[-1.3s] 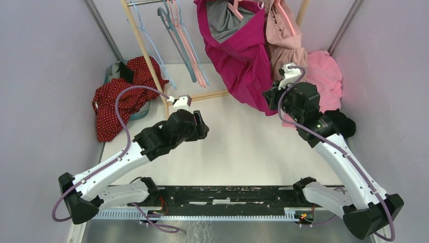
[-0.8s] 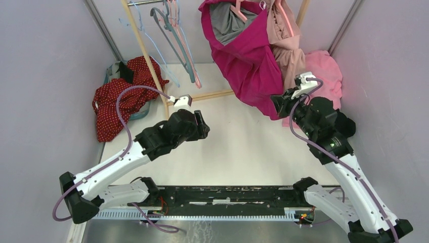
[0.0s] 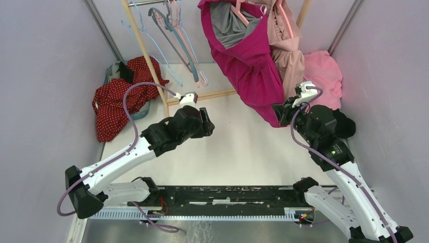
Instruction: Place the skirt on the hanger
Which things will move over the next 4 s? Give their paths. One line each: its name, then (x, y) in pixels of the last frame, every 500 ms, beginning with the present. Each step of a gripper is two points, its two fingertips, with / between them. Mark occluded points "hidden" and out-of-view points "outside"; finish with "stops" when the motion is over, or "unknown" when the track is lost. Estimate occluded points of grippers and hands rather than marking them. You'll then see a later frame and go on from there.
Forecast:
robot's left gripper: (202, 127)/(213, 126) (205, 126)/(216, 125) (205, 126)/(216, 125) (205, 126)/(216, 125) (188, 124)/(207, 121) (169, 124)/(187, 119) (148, 128)/(166, 122) (140, 131)/(157, 124) (140, 121)/(155, 114)
robot's right gripper: (273, 104)/(273, 104) (273, 111)/(273, 111) (268, 115)/(268, 115) (266, 119)/(278, 116) (269, 124)/(289, 119) (271, 125)/(292, 124) (279, 123)/(299, 123) (284, 120)/(303, 122) (285, 116)/(304, 118)

